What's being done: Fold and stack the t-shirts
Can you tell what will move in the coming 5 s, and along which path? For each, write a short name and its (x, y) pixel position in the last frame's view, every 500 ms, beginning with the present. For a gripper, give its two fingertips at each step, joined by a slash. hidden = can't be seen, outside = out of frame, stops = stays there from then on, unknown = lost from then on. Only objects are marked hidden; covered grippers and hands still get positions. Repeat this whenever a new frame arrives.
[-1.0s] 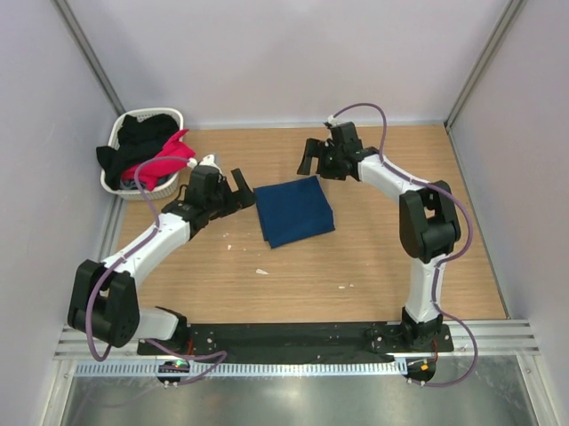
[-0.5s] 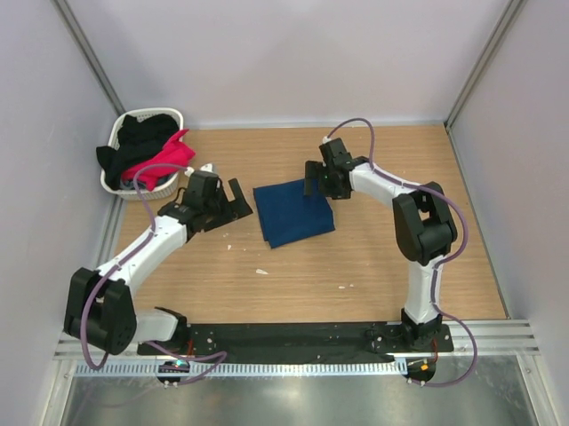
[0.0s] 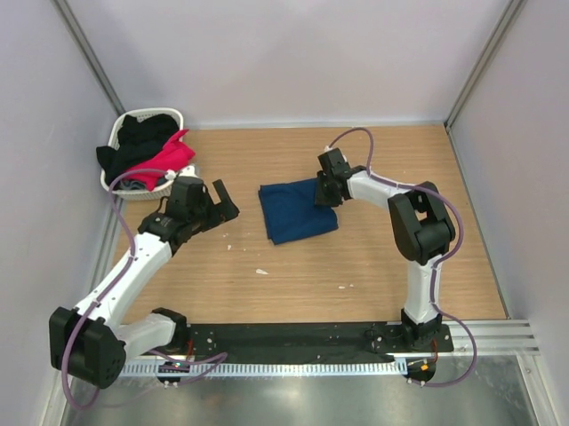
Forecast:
folded navy blue t-shirt: (298, 210) (342, 186) (387, 159) (413, 150) (413, 150) (413, 150) (413, 150) (422, 152) stops
robot's left gripper: (211, 222)/(237, 209) (206, 220)/(233, 209) (201, 206)/(228, 195) (204, 199)/(231, 188) (203, 189)/(230, 180) (202, 189)/(229, 178) (199, 193)/(226, 182) (198, 194)/(225, 183) (188, 189)/(214, 176) (160, 186)/(185, 169) (169, 224)/(193, 207)
robot's right gripper: (318, 204)/(323, 205) (361, 184)/(366, 185) (410, 157)/(416, 158) (427, 146)/(448, 147) (435, 88)/(467, 93) (404, 151)/(428, 160) (409, 150)/(433, 159) (417, 151)/(443, 159) (416, 143)/(443, 149) (422, 121)/(453, 130) (397, 204)/(419, 219)

